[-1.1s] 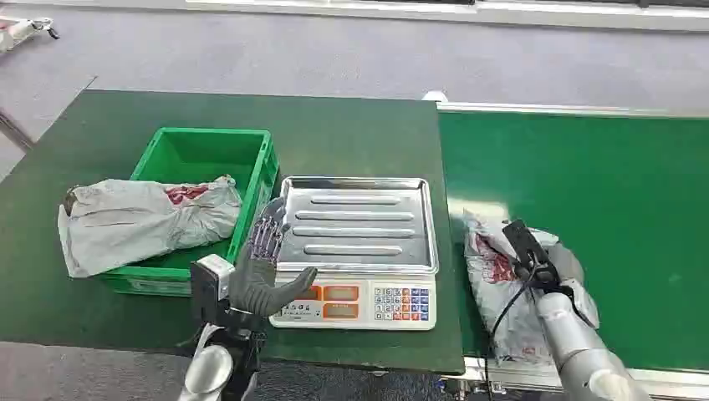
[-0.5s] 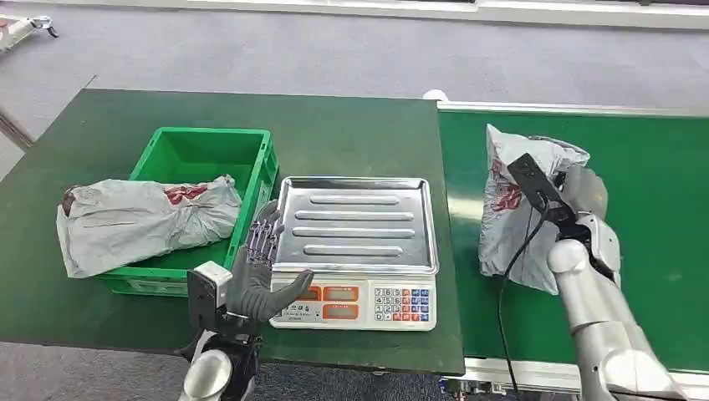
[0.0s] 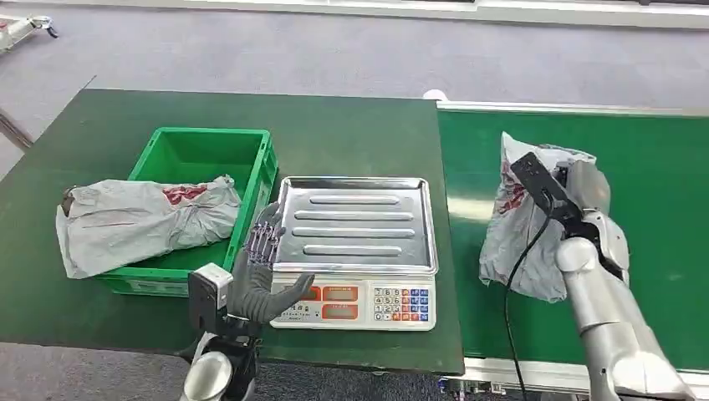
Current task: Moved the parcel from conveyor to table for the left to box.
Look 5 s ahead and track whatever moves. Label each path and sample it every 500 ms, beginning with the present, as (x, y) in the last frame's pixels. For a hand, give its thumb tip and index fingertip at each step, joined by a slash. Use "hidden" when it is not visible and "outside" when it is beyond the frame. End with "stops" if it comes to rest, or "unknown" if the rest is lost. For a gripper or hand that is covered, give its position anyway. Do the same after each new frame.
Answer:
grey parcel with red print: (537, 217) (501, 184) (434, 179) (391, 188) (363, 206) (336, 223) (327, 232) (339, 229) (358, 220) (357, 220) (317, 181)
grey parcel with black SF lettering: hidden hidden hidden hidden hidden (705, 208) (703, 214) (700, 222) (697, 228) (694, 234) (692, 237)
left robot hand: (310, 277)/(277, 205) (308, 276)/(274, 205) (308, 270)/(274, 202) (306, 268)/(271, 202) (303, 267)/(267, 203) (299, 267)/(263, 205) (310, 279)/(283, 211) (332, 277)/(326, 212) (352, 248)/(369, 205) (352, 239)/(361, 213) (313, 188)/(320, 164)
right robot hand: (547, 183)/(563, 165) (506, 142)/(518, 123) (433, 136)/(439, 116) (405, 145)/(410, 116) (405, 164)/(414, 122) (405, 183)/(417, 127) (419, 204)/(440, 151) (435, 219)/(462, 175) (439, 225)/(463, 181) (443, 232)/(465, 187) (450, 246)/(472, 198)

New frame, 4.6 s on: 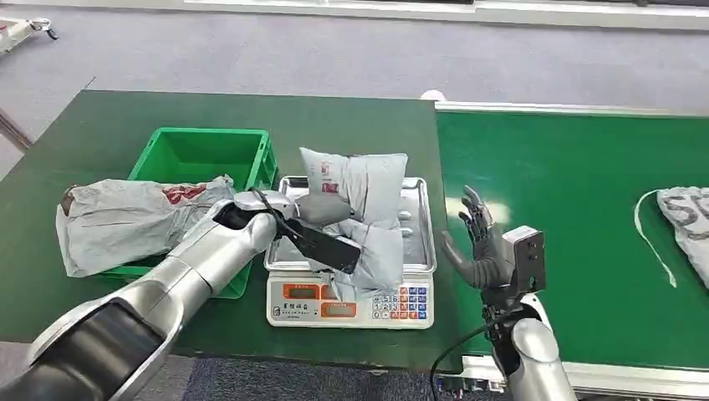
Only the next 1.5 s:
grey parcel with red print: (357, 219) (308, 172) (230, 167) (180, 184)
grey parcel with black SF lettering: (693, 235) (691, 238) (688, 242) (684, 247)
left robot hand: (352, 237)/(359, 215) (303, 176)/(311, 151) (225, 160)/(228, 133) (179, 176)/(175, 142)
right robot hand: (444, 234)/(465, 188) (451, 249)/(473, 200) (461, 259)/(484, 211) (467, 262)/(492, 214)

